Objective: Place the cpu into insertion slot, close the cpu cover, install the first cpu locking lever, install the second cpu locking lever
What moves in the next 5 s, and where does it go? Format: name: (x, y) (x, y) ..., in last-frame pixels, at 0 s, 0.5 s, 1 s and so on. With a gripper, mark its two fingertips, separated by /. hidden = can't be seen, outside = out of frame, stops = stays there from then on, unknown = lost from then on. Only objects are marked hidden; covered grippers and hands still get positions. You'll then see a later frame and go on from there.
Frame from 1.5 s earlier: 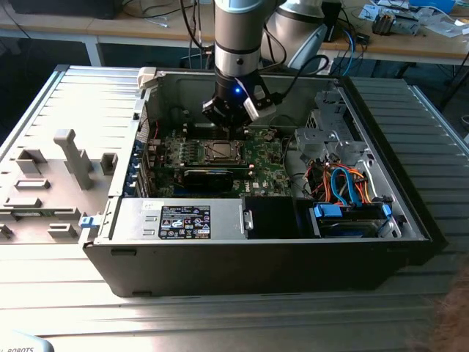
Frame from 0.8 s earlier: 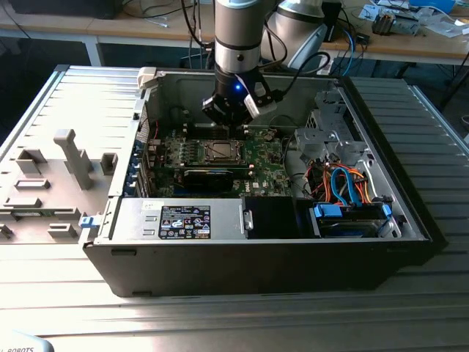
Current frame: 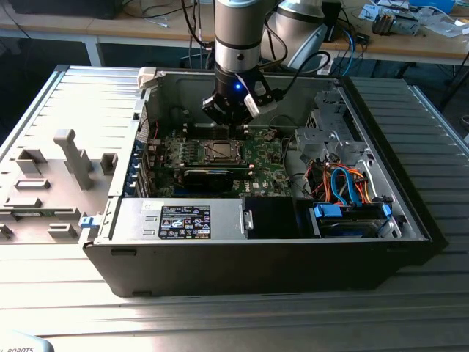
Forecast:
gripper: (232, 136)/(232, 136) (232, 136)/(232, 136) (232, 136)/(232, 136) (232, 141)/(232, 141) (232, 141)/(232, 141) (232, 141)/(232, 141) (232, 142)/(232, 142) (233, 144)/(233, 144) (233, 145)/(233, 145) stops

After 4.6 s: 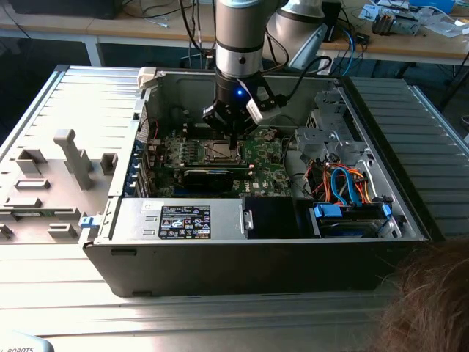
gripper: (233, 147)/(233, 147) (233, 148)/(233, 148) (234, 149)/(233, 149) (234, 150)/(233, 150) (234, 150)/(233, 150) (234, 151)/(233, 151) (230, 152)/(229, 152) (226, 155)/(226, 155) (224, 156)/(224, 156) (223, 152)/(223, 152) (221, 154)/(221, 154)

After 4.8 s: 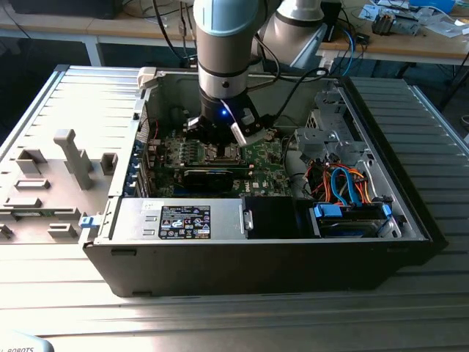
gripper: (222, 153)/(221, 153) (220, 153)/(220, 153) (220, 153)/(220, 153) (218, 153)/(218, 153) (215, 155)/(215, 155) (213, 155)/(213, 155) (212, 156)/(211, 156) (210, 157)/(210, 157) (210, 157)/(209, 157) stops

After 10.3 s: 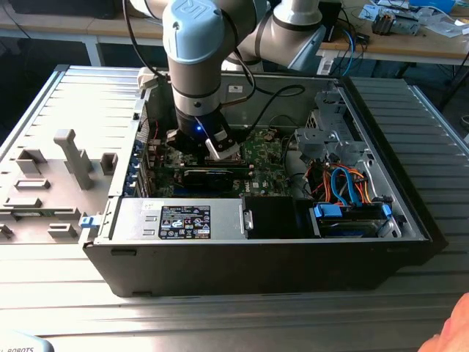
gripper: (202, 161)/(202, 161) (202, 162)/(202, 162) (202, 164)/(202, 164) (202, 165)/(202, 165) (203, 160)/(203, 160) (208, 157)/(208, 157) (210, 156)/(210, 156) (211, 153)/(211, 153) (212, 151)/(212, 151) (213, 149)/(212, 149) (215, 148)/(214, 148)

